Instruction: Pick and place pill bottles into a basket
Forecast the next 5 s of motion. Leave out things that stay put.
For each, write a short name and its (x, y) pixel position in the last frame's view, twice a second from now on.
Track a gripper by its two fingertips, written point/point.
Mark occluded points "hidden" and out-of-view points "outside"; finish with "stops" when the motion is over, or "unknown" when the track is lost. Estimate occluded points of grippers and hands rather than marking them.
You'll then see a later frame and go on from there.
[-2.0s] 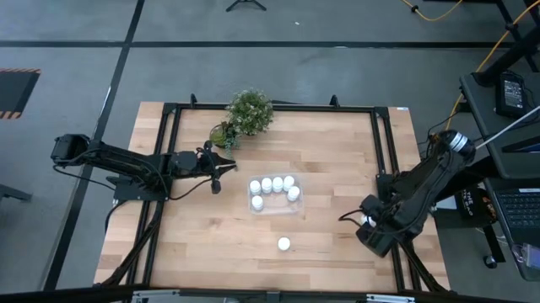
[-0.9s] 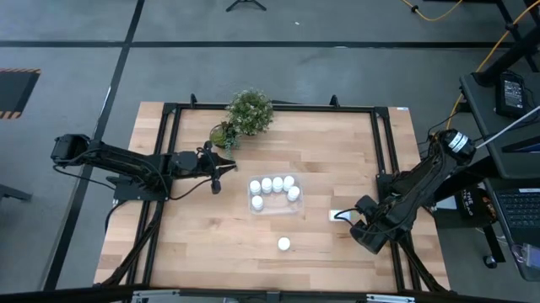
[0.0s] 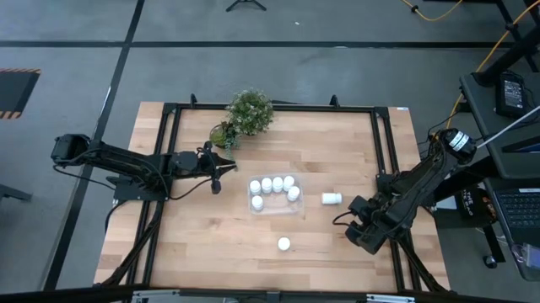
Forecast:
robot's right gripper: (352, 223)/(361, 211) (349, 221)/(358, 208) (344, 214)/(352, 200) (337, 195)/(343, 180) (334, 193)/(337, 178) (341, 202)/(343, 187) (339, 214)/(339, 198) (339, 219)/(340, 203) (336, 219)/(337, 207) (337, 219)/(337, 211) (333, 208)/(334, 199)

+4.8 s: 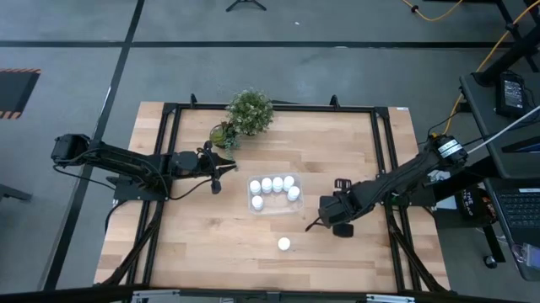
white pill bottle: hidden (316, 189) (302, 176) (289, 167) (277, 163) (273, 163) (273, 165) (273, 169) (273, 170) (273, 170) (263, 165)
robot's left gripper: (236, 163)/(237, 166) (236, 163)/(237, 166) (236, 163)/(237, 166) (237, 162)/(237, 165) (240, 166)/(240, 170) (240, 159)/(240, 171) (258, 163)/(256, 176) (267, 165)/(265, 176) (274, 168)/(270, 178) stops
robot's right gripper: (335, 214)/(336, 206) (325, 200)/(327, 191) (314, 180)/(312, 171) (302, 157)/(297, 152) (283, 157)/(277, 155) (281, 157)/(275, 155) (282, 158)/(274, 158) (279, 161)/(271, 160) (277, 161)/(270, 161) (277, 161)/(270, 161) (279, 159)/(270, 156)

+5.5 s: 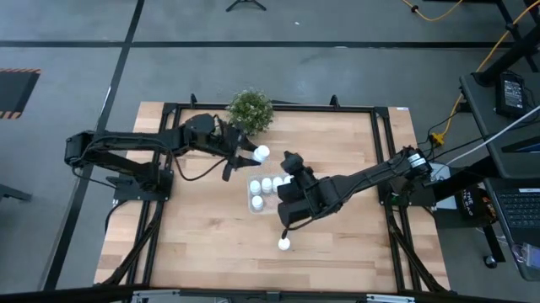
white pill bottle: (260, 155) (259, 163) (257, 169) (266, 169) (271, 168) (272, 169) (272, 169) (272, 169) (272, 169) (274, 172) (278, 184)
robot's left gripper: (264, 154)/(261, 163) (262, 159)/(260, 169) (260, 166)/(259, 176) (269, 164)/(267, 174) (276, 165)/(274, 175) (276, 165)/(274, 175) (276, 166)/(274, 176) (276, 165)/(274, 175) (276, 165)/(274, 175) (274, 166)/(272, 180) (253, 170)/(252, 180)
robot's right gripper: (291, 160)/(286, 153) (305, 171)/(305, 162) (309, 177)/(309, 176) (301, 178)/(301, 176) (289, 180)/(290, 168) (275, 174)/(277, 155) (273, 175)/(275, 156) (269, 176)/(270, 159) (271, 173)/(271, 163) (272, 174)/(273, 164) (277, 184)/(277, 174)

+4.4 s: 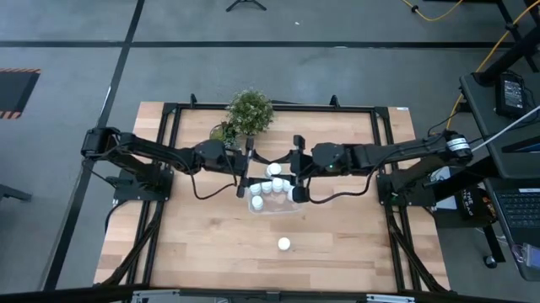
white pill bottle: (273, 171) (278, 182) (281, 192) (280, 199) stops
robot's left gripper: (275, 166)/(273, 180) (256, 170)/(254, 182) (248, 179)/(248, 179) (246, 179)/(246, 179) (246, 180)/(246, 180) (246, 180)/(246, 180) (246, 180)/(246, 180) (246, 180)/(246, 180) (246, 182)/(245, 186) (246, 179)/(244, 191) (262, 196)/(260, 209)
robot's right gripper: (272, 174)/(272, 164) (276, 181)/(276, 171) (279, 198)/(279, 189) (278, 204)/(278, 195) (279, 206)/(278, 198) (279, 203)/(278, 194) (279, 204)/(279, 193) (278, 204)/(277, 193) (291, 199)/(290, 190) (315, 195)/(315, 194) (319, 193)/(319, 192)

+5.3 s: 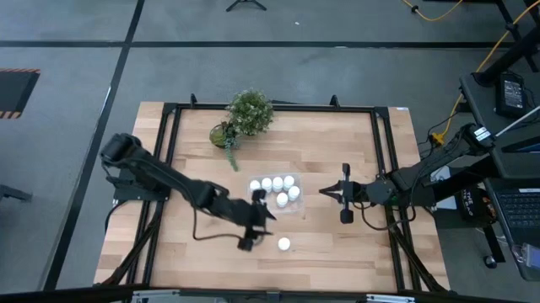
white pill bottle: (283, 244) hidden hidden hidden hidden hidden hidden hidden hidden hidden (272, 201)
robot's left gripper: (275, 218)/(272, 231) (288, 238)/(286, 252) (289, 234)/(288, 247) (286, 237)/(284, 249) (286, 237)/(284, 249) (282, 238)/(279, 247) (275, 231)/(271, 241) (276, 209)/(273, 218) (276, 197)/(274, 206) (274, 195)/(272, 204) (274, 193)/(273, 201)

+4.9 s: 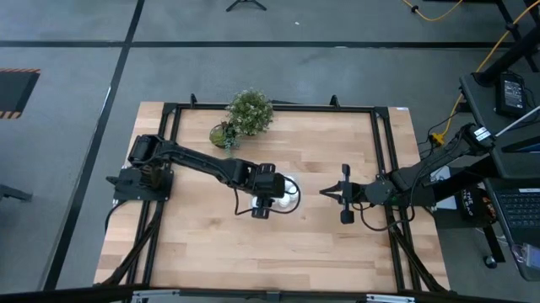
robot's left gripper: (276, 191)/(274, 199) (273, 194)/(272, 202) (273, 192)/(272, 204) (269, 194)/(267, 205) (250, 185)/(250, 186) (230, 173)/(230, 173) (218, 166)/(218, 166) (215, 163)/(215, 163) (214, 159)/(214, 159) (211, 150)/(212, 150) (209, 145)/(209, 145)
robot's right gripper: (320, 194)/(320, 193) (320, 194)/(320, 193) (320, 194)/(320, 193) (320, 194)/(320, 193) (320, 196)/(320, 195) (317, 189)/(317, 188) (324, 171)/(324, 171) (340, 164)/(340, 164) stops

